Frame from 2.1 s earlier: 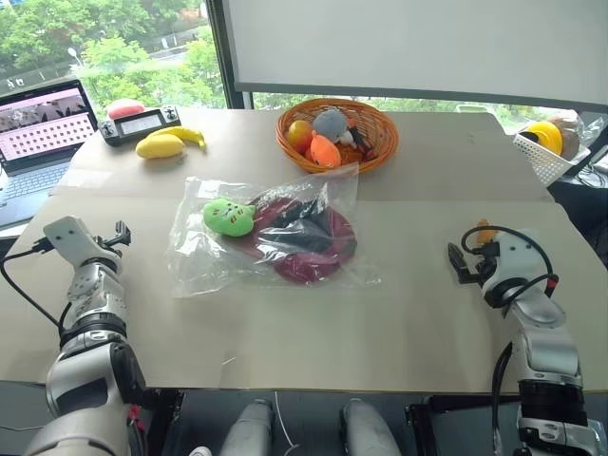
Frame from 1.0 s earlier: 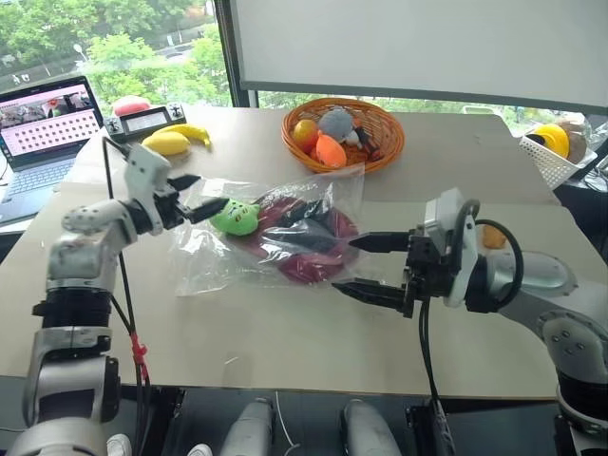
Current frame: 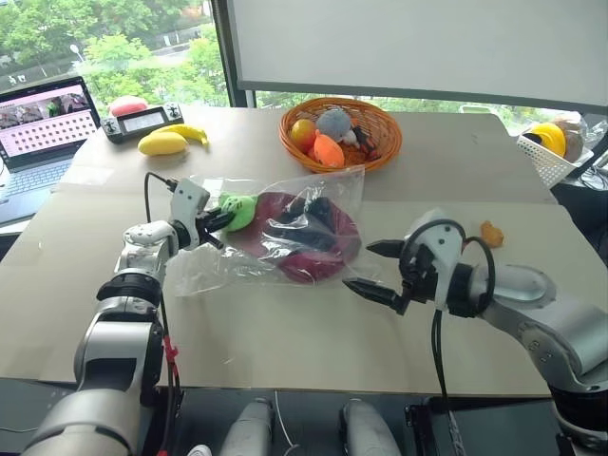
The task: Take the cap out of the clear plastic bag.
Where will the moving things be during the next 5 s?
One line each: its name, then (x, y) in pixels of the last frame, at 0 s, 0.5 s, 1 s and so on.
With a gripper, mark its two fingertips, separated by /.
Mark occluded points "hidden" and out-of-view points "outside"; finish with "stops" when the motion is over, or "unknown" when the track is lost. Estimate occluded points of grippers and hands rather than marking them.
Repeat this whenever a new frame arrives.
green plush toy: (235, 212) (193, 141) (81, 207) (90, 215) (92, 219) (87, 221) (91, 220) (86, 221) (77, 223) (70, 225) (67, 227)
clear plastic bag: (270, 230) (267, 230) (274, 230) (271, 230) (269, 230) (264, 230) (268, 230) (264, 230) (257, 230) (253, 228) (249, 228)
red cap with black lining: (297, 237) (297, 237) (301, 237) (298, 237) (295, 237) (291, 237) (294, 237) (292, 236) (286, 235) (281, 233) (276, 231)
left gripper: (223, 209)/(235, 215) (175, 139)/(194, 144) (72, 197)/(91, 199) (64, 195)/(108, 199) (89, 144)/(130, 141) (114, 174)/(143, 181) (134, 224)/(158, 242) (138, 241)/(163, 262) (127, 247)/(151, 269) (150, 270)/(166, 299) (152, 273)/(167, 303)
right gripper: (342, 280)/(365, 247) (343, 283)/(366, 251) (342, 288)/(366, 256) (344, 284)/(370, 252) (340, 285)/(364, 252) (306, 294)/(328, 258) (327, 258)/(355, 230) (315, 241)/(335, 225) (257, 252)/(261, 244) (230, 252)/(231, 242) (212, 261)/(212, 255)

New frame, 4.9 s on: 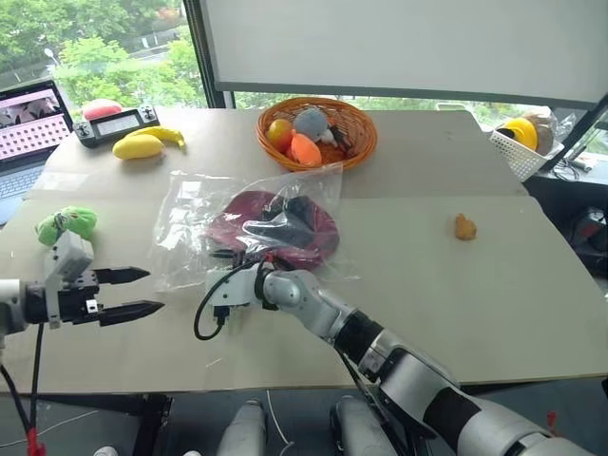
clear plastic bag: (250, 228) (248, 227) (273, 232) (305, 239) (337, 245) (328, 260) (325, 277) (327, 275) (326, 274) (328, 270) (329, 263)
red cap with black lining: (276, 231) (275, 230) (300, 234) (331, 240) (362, 245) (352, 253) (348, 267) (353, 265) stops
left gripper: (151, 274)/(165, 304) (158, 270)/(172, 300) (166, 268)/(180, 298) (176, 266)/(190, 295) (186, 263)/(199, 292) (192, 261)/(205, 289) (195, 260)/(209, 286) (212, 252)/(224, 280) (235, 237)/(244, 270) (248, 230)/(253, 269) (257, 222)/(263, 263)
right gripper: (211, 259)/(211, 253) (215, 266)/(216, 263) (254, 275)/(255, 272) (301, 285)/(302, 282) (349, 295)/(350, 292) (319, 313)/(319, 309) (310, 341)/(310, 335) (320, 336)/(326, 316) (318, 320)/(337, 285) (285, 290)/(310, 256) (341, 269)/(355, 247)

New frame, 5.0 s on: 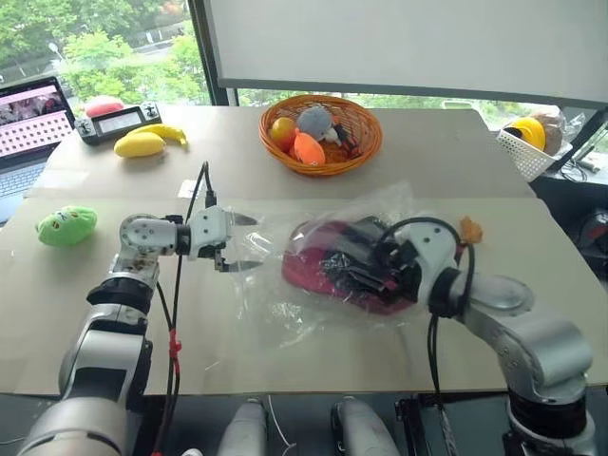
clear plastic bag: (329, 263) (327, 263) (322, 263) (328, 263) (328, 262) (329, 261) (326, 260) (320, 263) (307, 269) (296, 266) (290, 242)
red cap with black lining: (353, 265) (353, 264) (350, 263) (354, 264) (353, 263) (354, 262) (350, 259) (339, 254) (315, 253) (290, 248) (287, 229)
left gripper: (257, 222)/(263, 263) (250, 235)/(256, 256) (218, 235)/(222, 254) (223, 207)/(230, 251) (267, 209)/(261, 252) (264, 235)/(260, 238) (255, 239)/(252, 242) (256, 271)/(253, 274) (271, 301)/(268, 305) (291, 313)/(288, 316) (297, 284)/(295, 286)
right gripper: (341, 269)/(355, 247) (351, 280)/(371, 260) (345, 274)/(365, 256) (339, 275)/(361, 255) (327, 290)/(353, 260) (336, 294)/(367, 266) (359, 318)/(386, 287) (374, 308)/(398, 279) (385, 266)/(410, 242) (391, 224)/(425, 201) (333, 304)/(347, 257)

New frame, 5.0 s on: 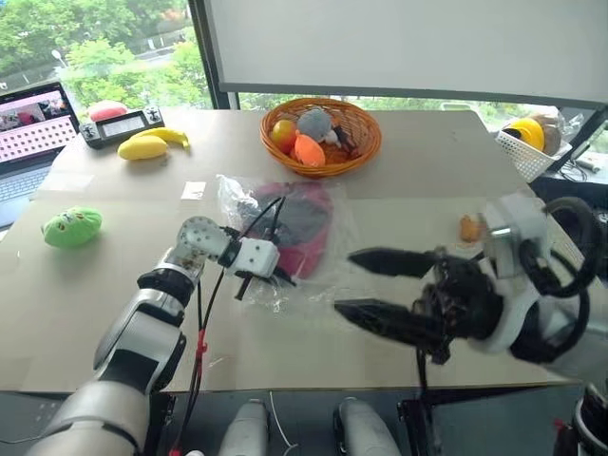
clear plastic bag: (290, 242) (294, 234) (300, 232) (303, 231) (304, 230) (303, 231) (308, 231) (303, 231) stops
red cap with black lining: (287, 229) (290, 226) (296, 226) (300, 227) (300, 227) (305, 228) stops
left gripper: (297, 284)/(295, 286) (290, 247)/(288, 250) (294, 234)/(292, 237) (306, 232)/(304, 235) (303, 226)/(301, 229) (304, 229)/(302, 232) (313, 227)/(311, 230) (310, 230)/(308, 233) (315, 239)/(313, 241) (322, 249)/(320, 252) (329, 260)/(327, 263)
right gripper: (333, 304)/(347, 257) (306, 280)/(336, 258) (301, 282)/(328, 255) (300, 287)/(323, 257) (314, 263)/(346, 250) (321, 256)/(348, 258) (335, 240)/(367, 246) (338, 259)/(370, 257) (341, 258)/(367, 255) (346, 256)/(365, 252) (351, 255)/(363, 249)

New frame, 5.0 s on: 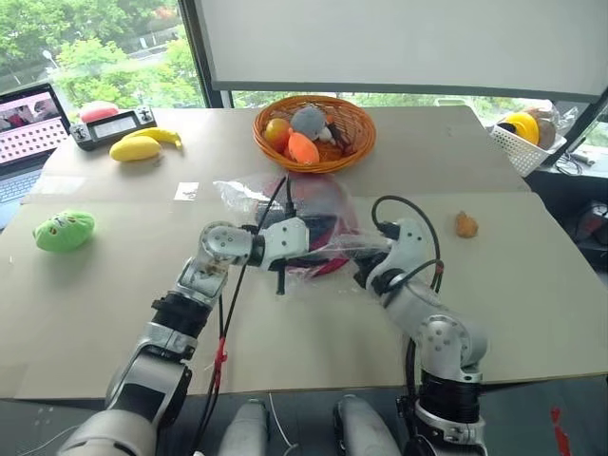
green plush toy: (63, 232) (63, 232) (63, 232) (63, 232) (67, 230) (70, 229) (81, 224) stops
clear plastic bag: (300, 231) (321, 228) (340, 223) (339, 233) (341, 228) (348, 232) (361, 243) hidden (336, 246) (304, 237) (299, 236)
red cap with black lining: (307, 225) (339, 222) (353, 218) (342, 237) (348, 234) (347, 264) (325, 361) (355, 252) (454, 144) (425, 211) (420, 227)
left gripper: (329, 260)/(327, 263) (329, 254)/(327, 257) (328, 252)/(326, 255) (323, 254)/(321, 257) (325, 248)/(323, 251) (328, 246)/(327, 249) (327, 249)/(326, 252) (323, 248)/(322, 251) (303, 236)/(301, 239) (260, 228)/(262, 232) (254, 222)/(268, 250)
right gripper: (351, 255)/(363, 249) (382, 249)/(387, 245) (393, 251)/(397, 248) (373, 275)/(377, 271) (385, 267)/(388, 263) (396, 302)/(400, 297) (399, 409)/(403, 405) (450, 360)/(454, 354) (463, 213)/(466, 208) (433, 261)/(436, 256) (427, 267)/(429, 260)

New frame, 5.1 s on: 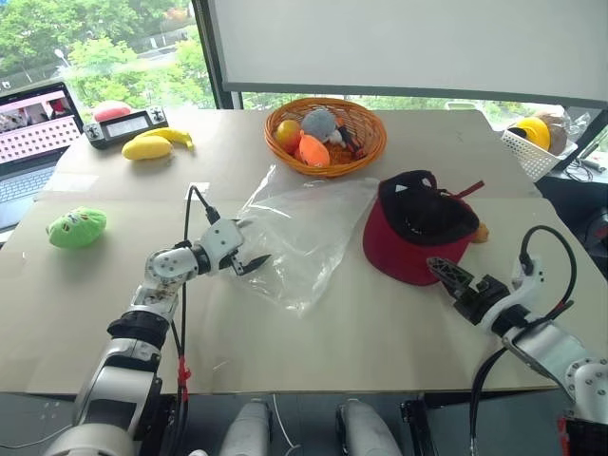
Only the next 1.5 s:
left gripper: (255, 220)/(272, 255) (236, 210)/(252, 236) (166, 186)/(193, 186) (115, 217)/(158, 218)
right gripper: (427, 266)/(428, 258) (446, 253)/(446, 244) (470, 234)/(480, 224) (485, 251)/(531, 255)

